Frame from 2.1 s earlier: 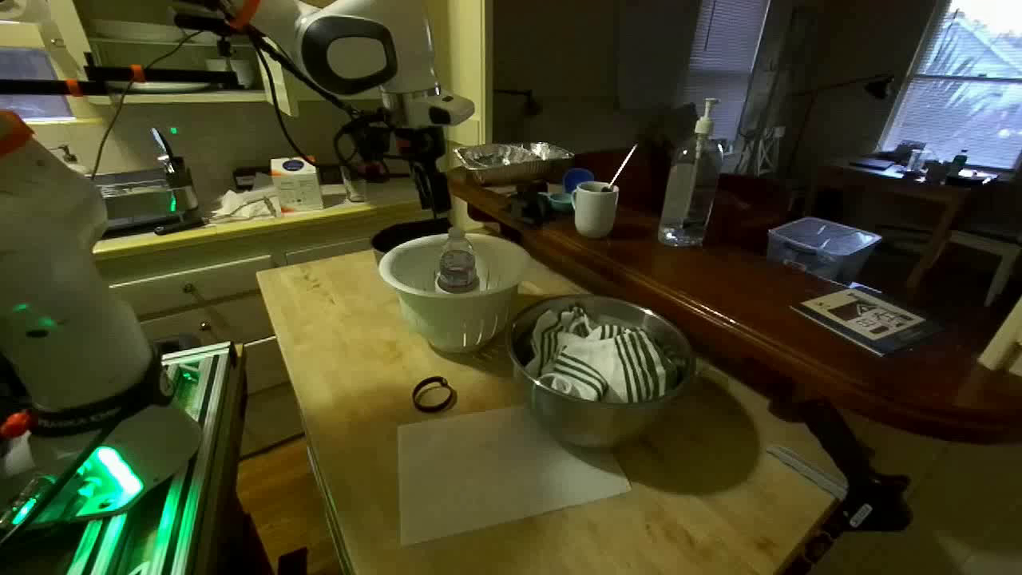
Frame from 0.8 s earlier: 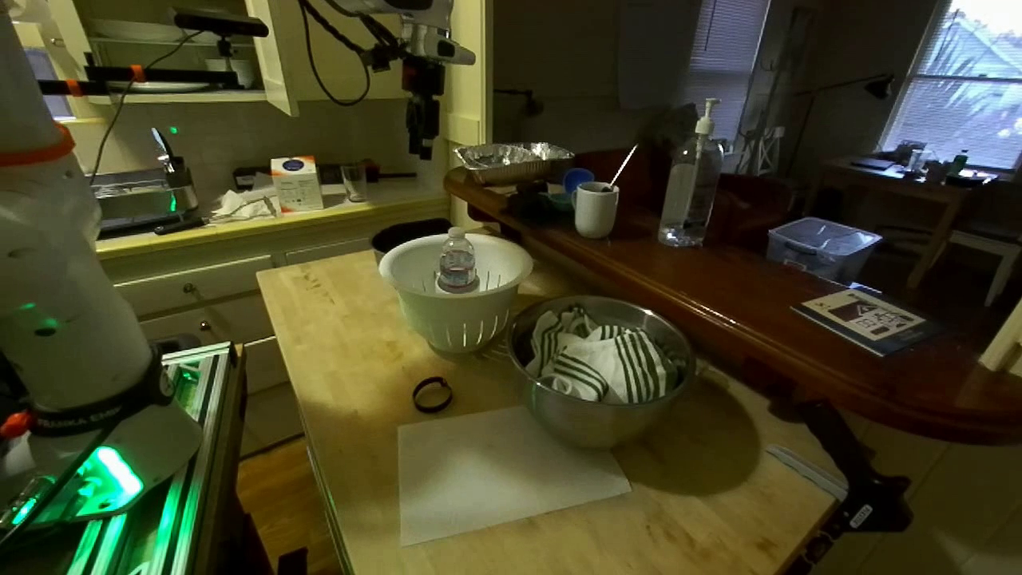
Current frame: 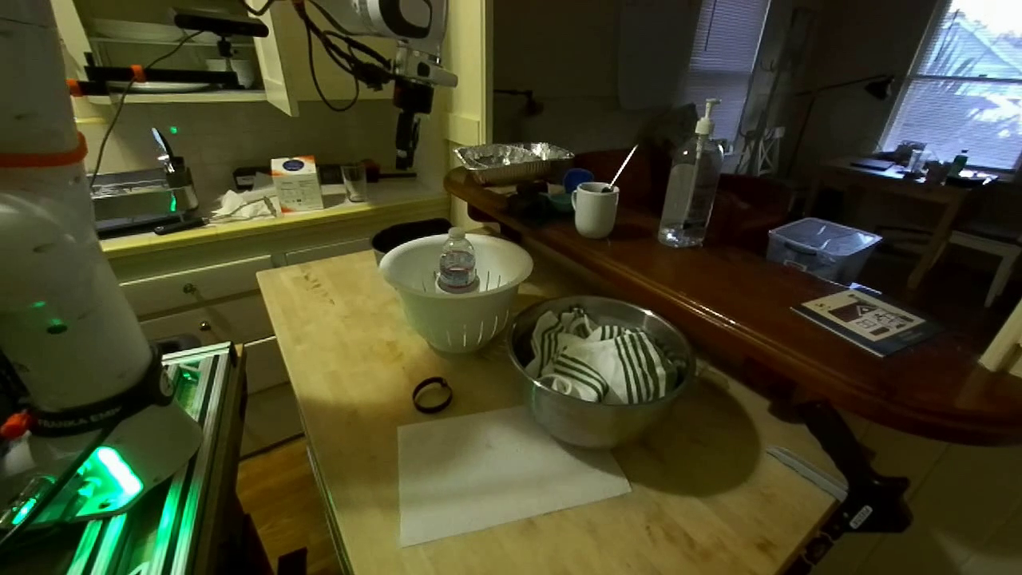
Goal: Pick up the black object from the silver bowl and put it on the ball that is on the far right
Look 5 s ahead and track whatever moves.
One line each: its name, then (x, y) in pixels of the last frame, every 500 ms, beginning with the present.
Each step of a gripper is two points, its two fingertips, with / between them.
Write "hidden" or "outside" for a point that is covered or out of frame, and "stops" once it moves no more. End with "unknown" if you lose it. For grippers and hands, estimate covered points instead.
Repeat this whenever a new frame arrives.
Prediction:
gripper: (403, 170)/(408, 167) (395, 179)/(405, 177) (420, 203)/(425, 201) (437, 201)/(439, 200) (437, 204)/(438, 202) (438, 207)/(442, 204) (438, 224)/(443, 221) (434, 228)/(441, 225) (431, 222)/(441, 219) stops

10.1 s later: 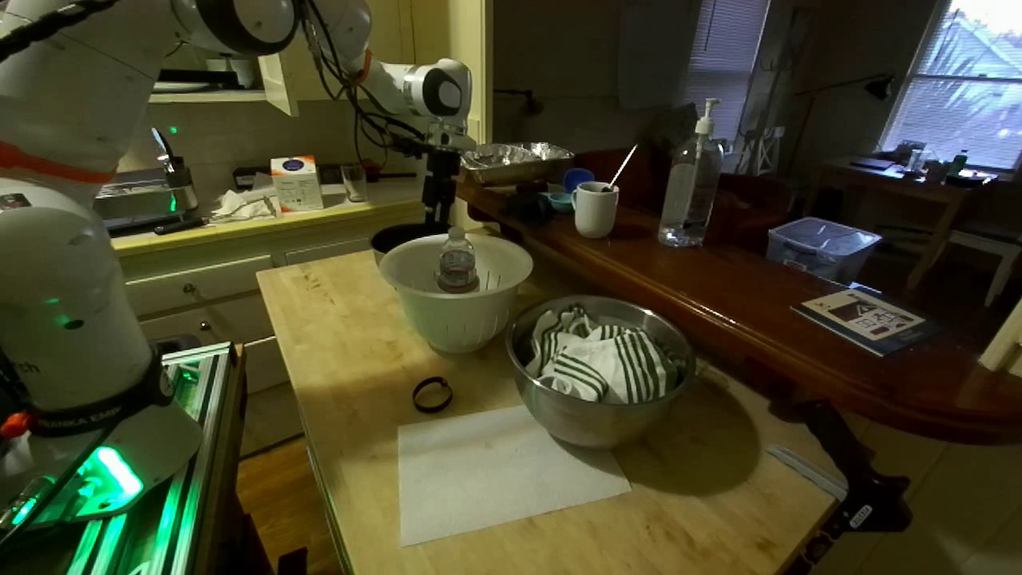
black oven mitt: (418, 246) (418, 246) (418, 246) (418, 246) (418, 246) (418, 246) (416, 248) (414, 247) (422, 233) (446, 200) (463, 176)
gripper: (432, 223)/(444, 221) (432, 227)/(444, 225) (434, 227)/(446, 225) (436, 224)/(448, 222) (436, 222)/(448, 220) (435, 224)/(448, 222) (436, 227)/(445, 226) (439, 229)/(440, 229) (447, 209)/(449, 208) (462, 166)/(464, 166) (477, 125)/(479, 125)

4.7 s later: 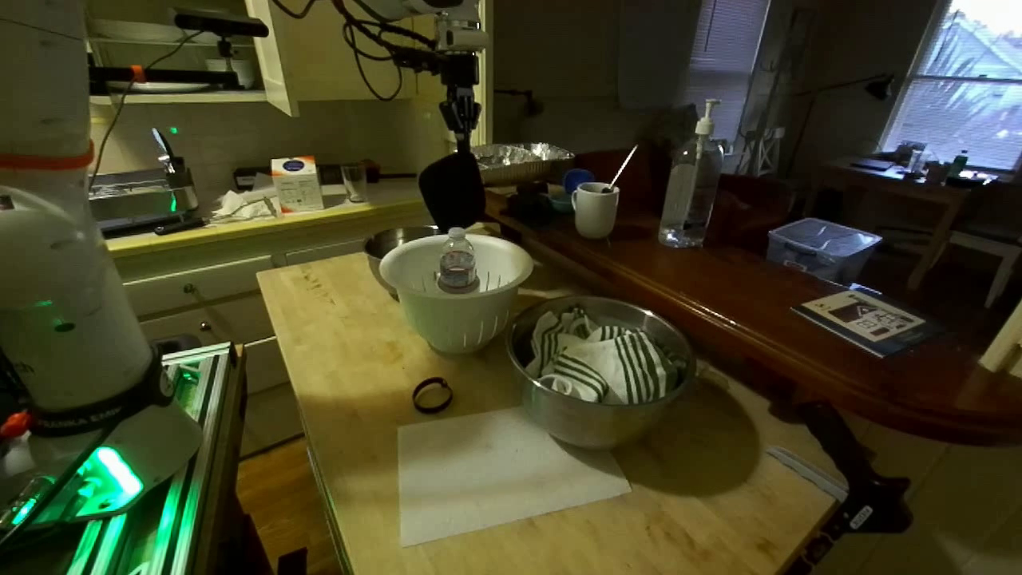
black oven mitt: (452, 190) (468, 169) (519, 169) (567, 178) (595, 213) (580, 243) (564, 273) (554, 296) (554, 306) (561, 322) (581, 350)
gripper: (464, 152)/(466, 152) (482, 124)/(484, 124) (509, 119)/(511, 119) (584, 123)/(588, 122) (608, 155)/(613, 154) (594, 173)/(599, 173) (581, 215)/(585, 215) (571, 248)/(576, 249) (569, 264)/(574, 265) (586, 259)/(593, 260) (580, 255)/(620, 260)

